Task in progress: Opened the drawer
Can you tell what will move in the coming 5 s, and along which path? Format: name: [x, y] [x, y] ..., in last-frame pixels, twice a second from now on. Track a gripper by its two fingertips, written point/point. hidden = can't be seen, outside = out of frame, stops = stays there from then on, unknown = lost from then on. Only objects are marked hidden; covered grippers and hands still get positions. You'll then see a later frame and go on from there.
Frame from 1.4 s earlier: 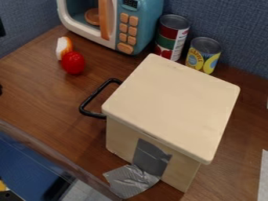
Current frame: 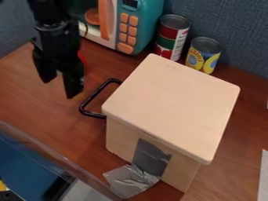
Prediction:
wooden drawer with red front and black handle: [156, 119] [156, 119] [156, 119] [156, 119] [143, 112] [127, 104] [116, 99] [112, 96] [108, 94] stops
red toy strawberry: hidden hidden hidden hidden hidden [124, 87] [117, 84] [113, 83] [110, 81] stops
blue cloth: hidden hidden hidden hidden hidden [121, 98] [113, 95] [110, 93] [106, 91] stops
black robot gripper: [48, 81]/[74, 96] [69, 88]/[95, 100] [85, 89]/[111, 100] [83, 105]/[101, 112] [72, 101]/[84, 106] [58, 93]/[66, 97] [47, 87]/[55, 91] [42, 85]/[51, 90] [37, 84]/[47, 88] [40, 70]/[55, 79] [46, 48]/[71, 63]

